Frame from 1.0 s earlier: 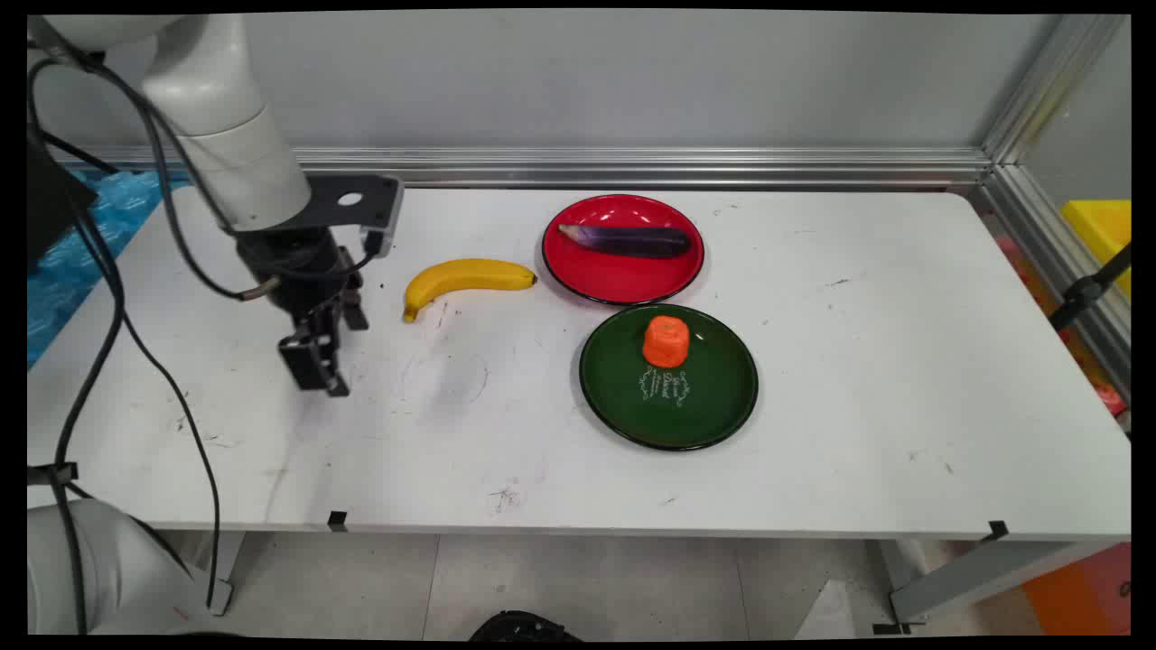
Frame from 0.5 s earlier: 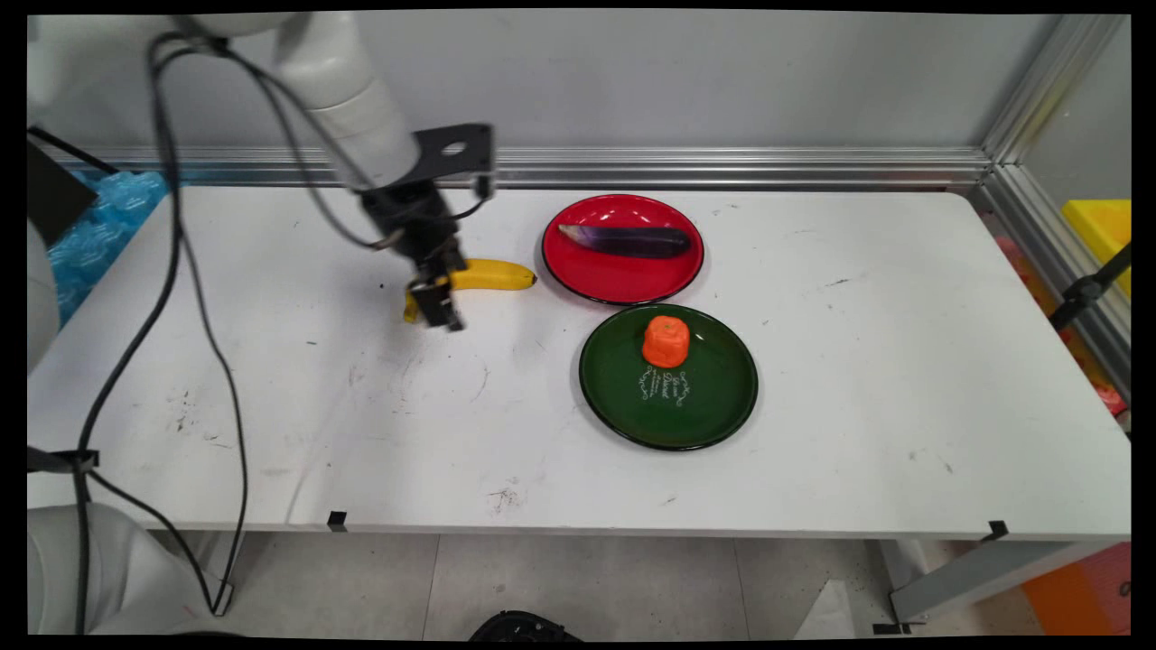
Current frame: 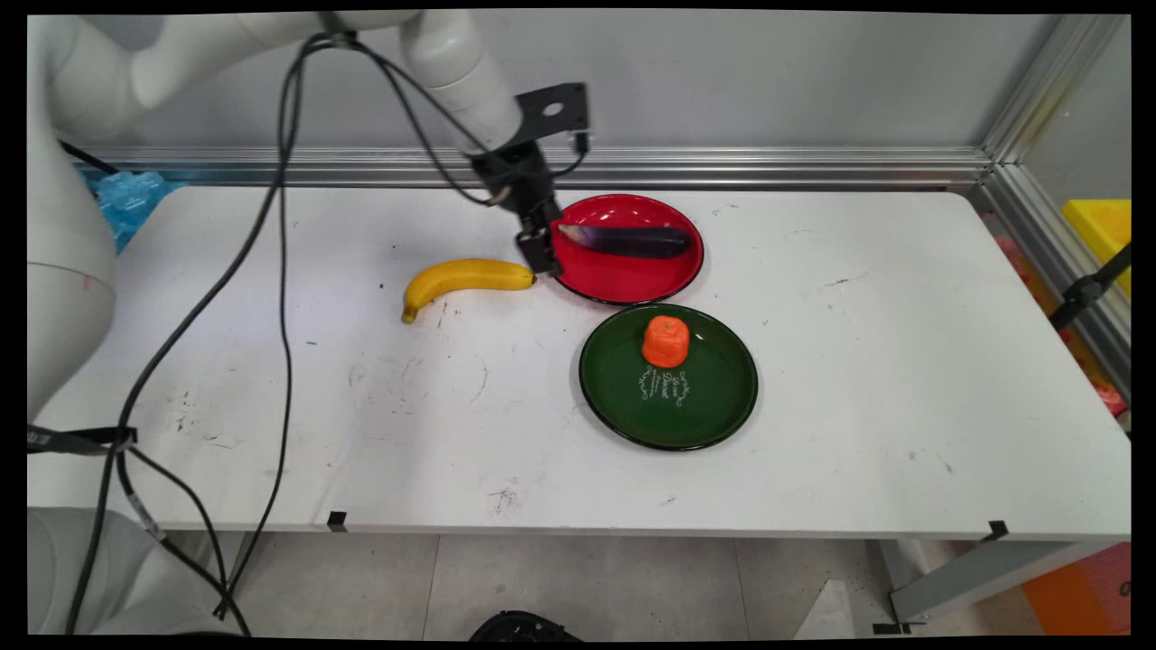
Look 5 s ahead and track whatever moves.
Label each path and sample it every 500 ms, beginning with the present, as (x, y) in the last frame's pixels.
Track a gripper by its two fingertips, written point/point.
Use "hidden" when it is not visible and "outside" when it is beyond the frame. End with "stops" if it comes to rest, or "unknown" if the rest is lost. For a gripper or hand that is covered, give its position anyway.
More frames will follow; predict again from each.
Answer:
purple eggplant: (629, 240) (629, 240) (629, 240) (629, 240) (630, 237) (634, 241) (652, 271) (670, 301) (679, 330) (674, 354) (668, 379)
robot gripper: (553, 273)/(556, 220) (604, 251)/(607, 200) (618, 255)/(620, 208) (627, 258)/(629, 219) (628, 251)/(629, 226) (634, 254)/(636, 228) (653, 286)/(653, 259) (672, 318)/(671, 290) (681, 348)/(679, 319) (675, 373)/(675, 344) (670, 399)/(670, 368)

